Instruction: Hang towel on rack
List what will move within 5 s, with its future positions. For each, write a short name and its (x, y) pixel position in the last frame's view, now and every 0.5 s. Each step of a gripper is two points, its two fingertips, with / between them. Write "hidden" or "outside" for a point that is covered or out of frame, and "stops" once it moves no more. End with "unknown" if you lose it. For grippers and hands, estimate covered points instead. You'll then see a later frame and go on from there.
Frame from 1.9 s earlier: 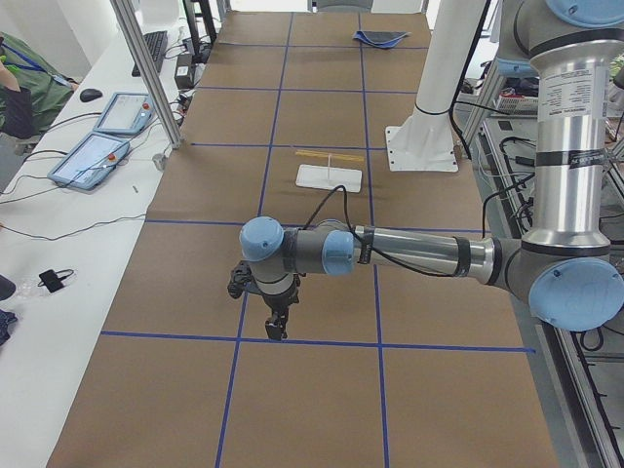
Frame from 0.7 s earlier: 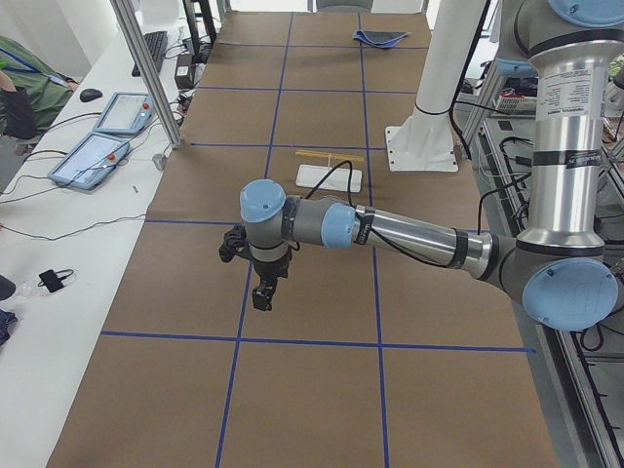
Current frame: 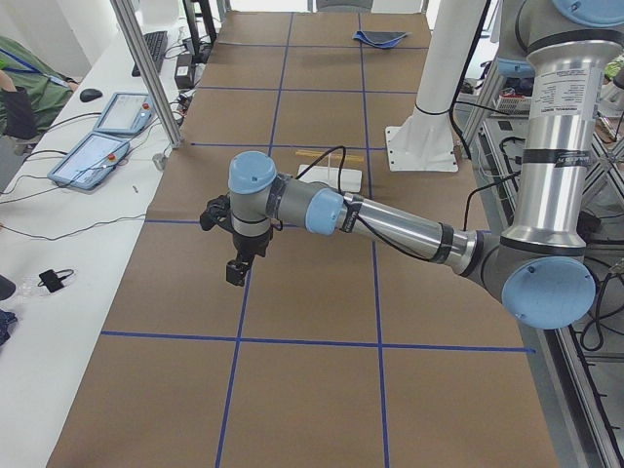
blue and grey towel: (380, 39) (380, 39) (380, 39) (380, 39) (380, 39) (380, 39) (380, 39) (380, 39) (376, 39) (373, 38) (348, 39)
robot's left gripper: (240, 283)/(260, 257) (239, 282)/(259, 255) (237, 280)/(258, 254) (236, 279)/(258, 254) (236, 279)/(257, 254) (236, 279)/(257, 253) (234, 277)/(256, 251) (232, 277)/(253, 251) (234, 279)/(254, 253) (233, 278)/(254, 252) (229, 273)/(251, 248)
robot's right gripper: (329, 1)/outside (353, 9)/(349, 1) (361, 21)/(358, 14) (365, 25)/(363, 20) (360, 26)/(358, 21) (357, 29)/(356, 23) (359, 33)/(357, 27) (362, 36)/(360, 30) (361, 36)/(360, 34) (358, 35)/(358, 35) (335, 35)/(335, 35)

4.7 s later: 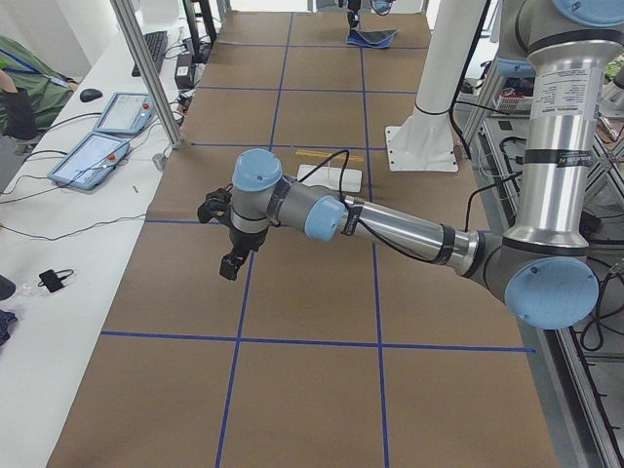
blue and grey towel: (371, 38) (335, 39) (299, 41) (284, 52) (274, 66) (277, 84) (286, 101) (296, 111) (302, 114) stops
robot's left gripper: (232, 277)/(253, 251) (225, 268)/(248, 244) (217, 257)/(241, 233) (213, 237)/(234, 213) (227, 196)/(237, 169) (252, 149)/(247, 122) (271, 123)/(263, 98) (279, 117)/(271, 95) (286, 114)/(280, 95) (289, 111)/(283, 92) (290, 108)/(287, 97)
robot's right gripper: (352, 35)/(352, 35) (325, 33)/(325, 33) (292, 24)/(291, 24) (267, 24)/(267, 24) (267, 38)/(267, 38) (275, 56)/(275, 56) (284, 72)/(284, 72) (291, 81)/(291, 81) (295, 86)/(295, 86) (300, 90)/(300, 90) (299, 90)/(299, 90)

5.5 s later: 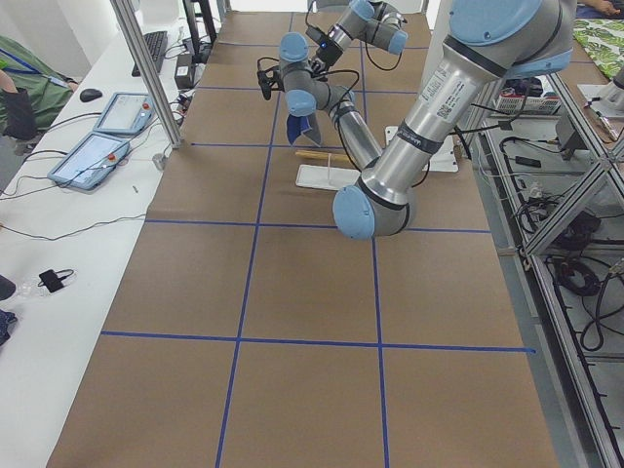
blue and grey towel: (303, 117) (303, 118) (302, 119) (307, 124) (316, 133) (324, 141) (329, 145) hidden hidden (316, 166) (316, 166)
robot's left gripper: (290, 105)/(289, 101) (289, 103)/(289, 102) (289, 101)/(289, 101) (294, 99)/(294, 98) (308, 102)/(308, 102) (317, 131)/(317, 130) (315, 158)/(316, 157) (304, 177)/(305, 176) (294, 195)/(299, 184) (266, 221)/(278, 199) (234, 266)/(251, 242)
robot's right gripper: (299, 90)/(299, 90) (300, 89)/(300, 89) (303, 90)/(298, 84) (290, 75)/(286, 66) (274, 55)/(271, 45) (266, 42)/(262, 31) (267, 28)/(261, 18) (268, 23)/(262, 13) (269, 20)/(264, 11) (278, 10)/(275, 1) (293, 8)/outside

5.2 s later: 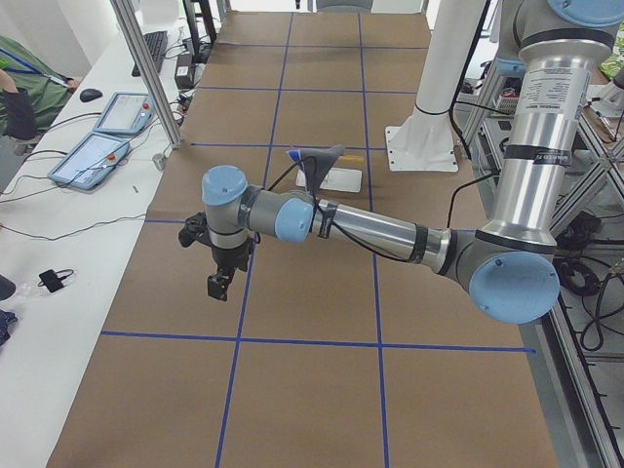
robot's left gripper: (225, 297)/(244, 271) (243, 346)/(260, 314) (270, 347)/(283, 312) stops

